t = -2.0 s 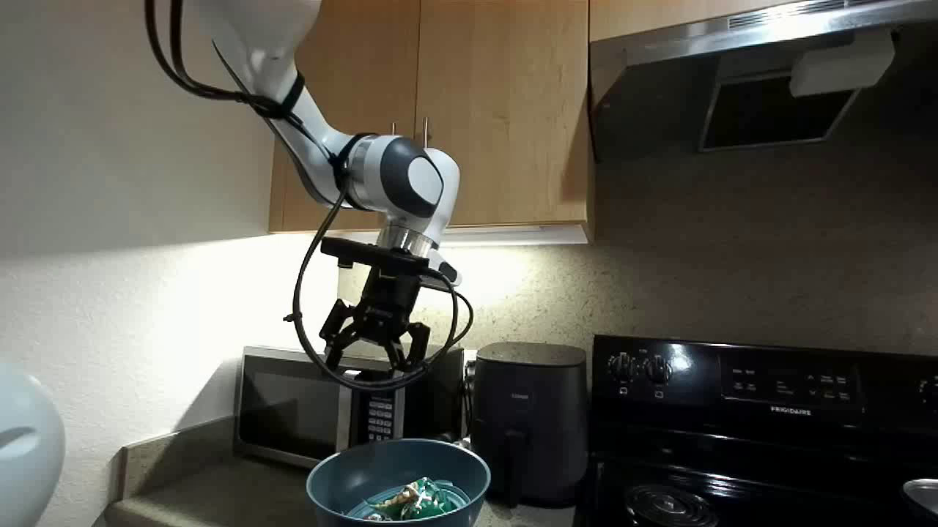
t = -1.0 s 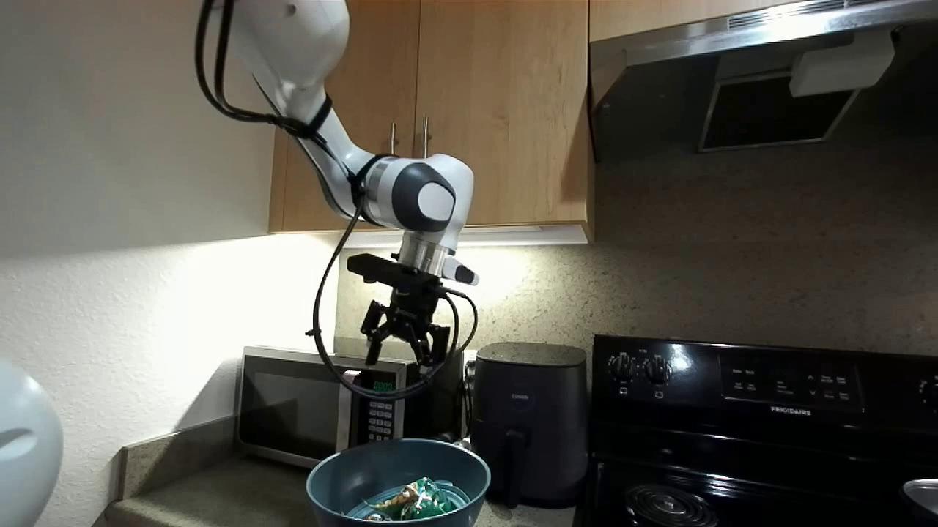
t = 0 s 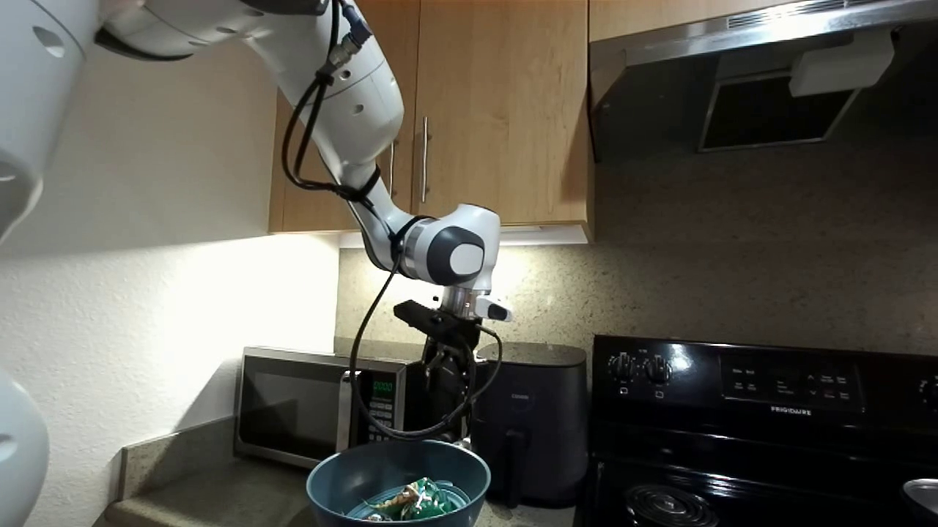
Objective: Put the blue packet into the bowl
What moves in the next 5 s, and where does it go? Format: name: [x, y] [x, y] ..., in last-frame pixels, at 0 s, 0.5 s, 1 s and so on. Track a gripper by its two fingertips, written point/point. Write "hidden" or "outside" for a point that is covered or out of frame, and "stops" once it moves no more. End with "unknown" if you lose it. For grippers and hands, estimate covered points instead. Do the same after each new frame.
teal bowl: [399, 490] [399, 490] [399, 490] [399, 490] [399, 490] [398, 490] [394, 490] [386, 488] [371, 495] stops
green snack packet: [412, 502] [412, 502] [412, 502] [412, 502] [412, 502] [411, 502] [405, 502] [393, 504] [380, 506] stops
gripper: [461, 414]/[433, 392] [497, 449]/[477, 419] [490, 461]/[476, 428] [491, 479]/[482, 442] outside/[504, 488] outside/[516, 512] outside outside outside/[512, 525] outside/[516, 491] [509, 503]/[488, 465]

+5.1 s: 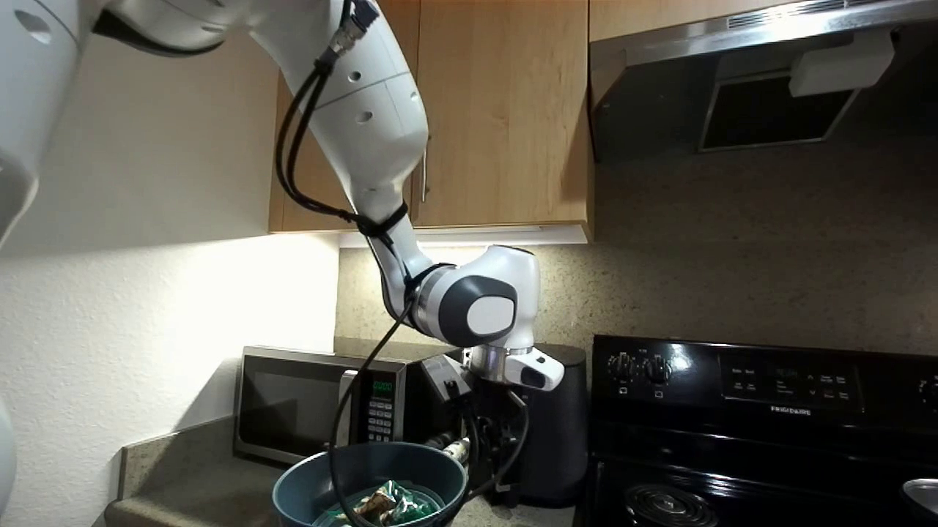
teal bowl: [371, 495] [371, 495] [369, 495] [368, 495] [366, 492] [358, 492] [349, 491] [343, 490] [345, 490] [354, 490] [361, 490]
green snack packet: [380, 506] [380, 506] [378, 503] [375, 495] [375, 501] [363, 499] [352, 499] [346, 499] [352, 498] [366, 498] [375, 498]
gripper: [497, 504]/[476, 466] [452, 500]/[432, 462] outside/[419, 500] outside outside outside outside outside outside/[391, 508] [466, 504]/[438, 479] [496, 495]/[471, 466]

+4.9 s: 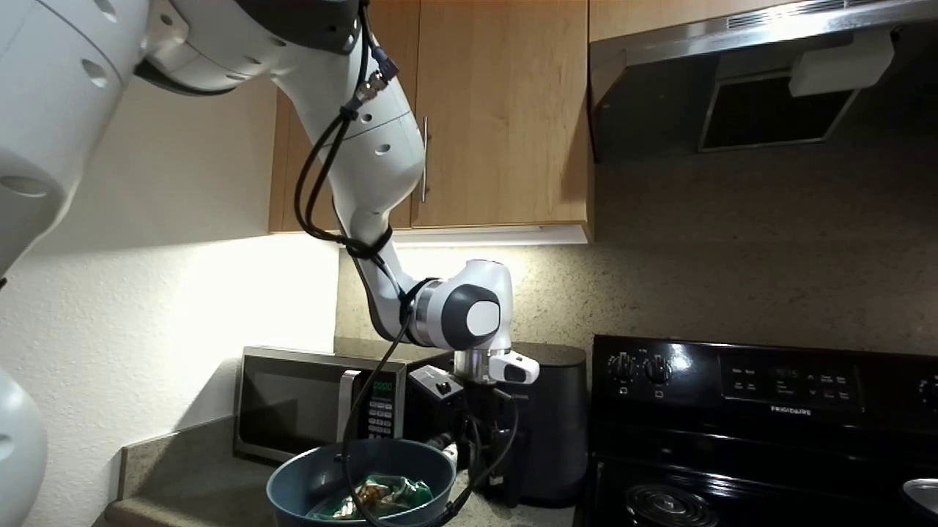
gripper: [489, 499]/[463, 471] [498, 504]/[476, 472] outside/[466, 521] outside/[458, 514] outside/[453, 512] outside/[472, 507] outside outside outside outside [504, 479]/[503, 476]

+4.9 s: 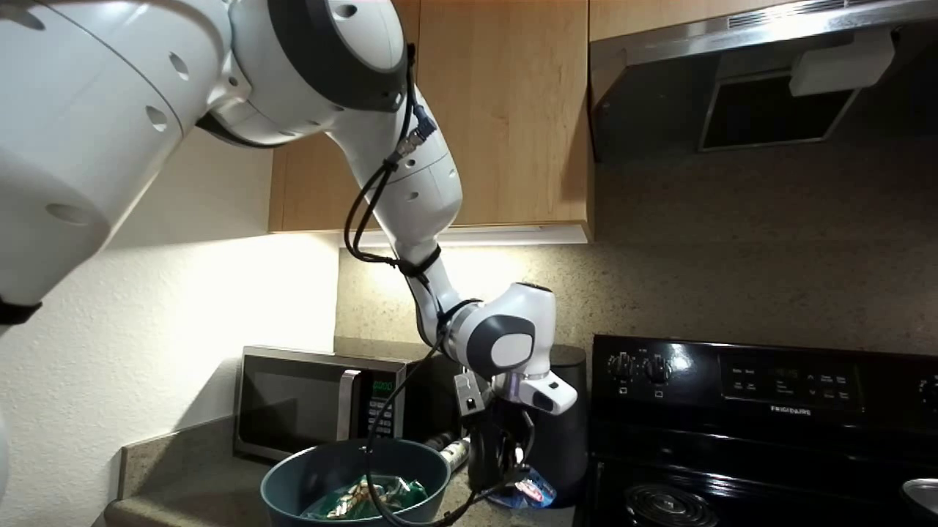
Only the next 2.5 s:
blue snack packet: [519, 489] [458, 476] [398, 463] [350, 462] [355, 502] [356, 499]
gripper: [506, 497]/[505, 494] [477, 454]/[476, 451] [400, 448]/[398, 446] [343, 464]/[341, 462] [356, 486]/[346, 478] [387, 476]/[364, 457]

